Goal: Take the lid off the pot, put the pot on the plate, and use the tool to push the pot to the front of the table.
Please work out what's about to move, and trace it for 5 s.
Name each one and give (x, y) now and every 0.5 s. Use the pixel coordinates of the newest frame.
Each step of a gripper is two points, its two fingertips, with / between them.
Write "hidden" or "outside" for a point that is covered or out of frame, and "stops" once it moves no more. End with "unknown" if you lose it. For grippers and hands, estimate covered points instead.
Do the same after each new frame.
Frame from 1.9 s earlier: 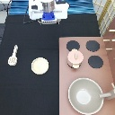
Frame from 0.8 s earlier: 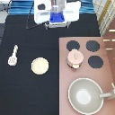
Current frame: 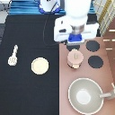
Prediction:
pink pot lid: (75, 57) (75, 57) (75, 57) (75, 57) (76, 57) (78, 50) (77, 44) (75, 42) (74, 42) (74, 44) (75, 46)
gripper: (67, 45)/(81, 43) (69, 53)/(83, 52) (69, 57)/(82, 56) (72, 57)/(79, 56) (75, 57)/(76, 57) (77, 50)/(78, 50) (76, 42)/(77, 42) (74, 41)/(75, 41) (72, 40)/(73, 40) (74, 43)/(75, 43) (76, 43)/(77, 42)

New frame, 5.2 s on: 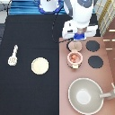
pink pot with food: (75, 59) (75, 59) (75, 59) (75, 59) (75, 59) (75, 59) (75, 60) (75, 60) (75, 60) (76, 60) (71, 59)
gripper: (75, 40)/(80, 40) (70, 38)/(83, 37) (65, 42)/(79, 41) (64, 52)/(77, 52) (63, 56)/(76, 56) (62, 57)/(74, 57) (61, 58)/(73, 59) (61, 59)/(73, 59) (65, 59)/(70, 59) (68, 59)/(70, 59) (62, 58)/(64, 58)

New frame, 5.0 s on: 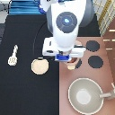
pink pot with food: (71, 59) (56, 58) (44, 59) (38, 62) (38, 64) stops
gripper: (62, 58)/(64, 58) (47, 57)/(49, 57) (33, 58)/(35, 58) (29, 60)/(31, 60) (31, 64)/(33, 64) (32, 63)/(34, 63) (30, 64)/(36, 64) (21, 60)/(34, 61) (11, 55)/(25, 56) (6, 51)/(19, 52) (4, 50)/(15, 51)

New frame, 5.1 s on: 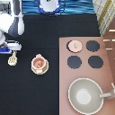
cream slotted spatula: (14, 56) (14, 56) (14, 56) (14, 55) (15, 53) (16, 51) (25, 46) (34, 42) (40, 39) (41, 41) (41, 48)
gripper: (3, 51)/(15, 51) (8, 53)/(18, 53) (9, 53)/(20, 52) (13, 52)/(16, 52) (14, 51)/(17, 51) (17, 46)/(19, 46) (21, 41)/(24, 40) (31, 36)/(33, 35) (41, 35)/(43, 35) (40, 35)/(43, 35) (40, 45)/(43, 45)

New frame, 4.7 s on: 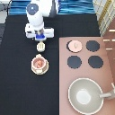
pink pot with food: (39, 64) (39, 66) (39, 74) (38, 82) (38, 90) (38, 96) (38, 101) (39, 102) stops
round cream plate: (40, 66) (40, 68) (40, 75) (39, 83) (39, 90) (40, 96) (40, 100) (40, 101) stops
cream slotted spatula: (41, 43) (41, 51) (40, 58) (38, 65) (37, 71) (36, 77) (38, 81) (43, 78) (46, 72) (45, 67) (44, 65)
gripper: (41, 39)/(43, 39) (40, 48)/(43, 48) (39, 53)/(42, 52) (38, 58)/(40, 58) (36, 64)/(39, 64) (35, 70)/(38, 70) (35, 74)/(38, 74) (43, 72)/(46, 71) (44, 64)/(47, 64) (44, 60)/(47, 60) (42, 59)/(46, 59)

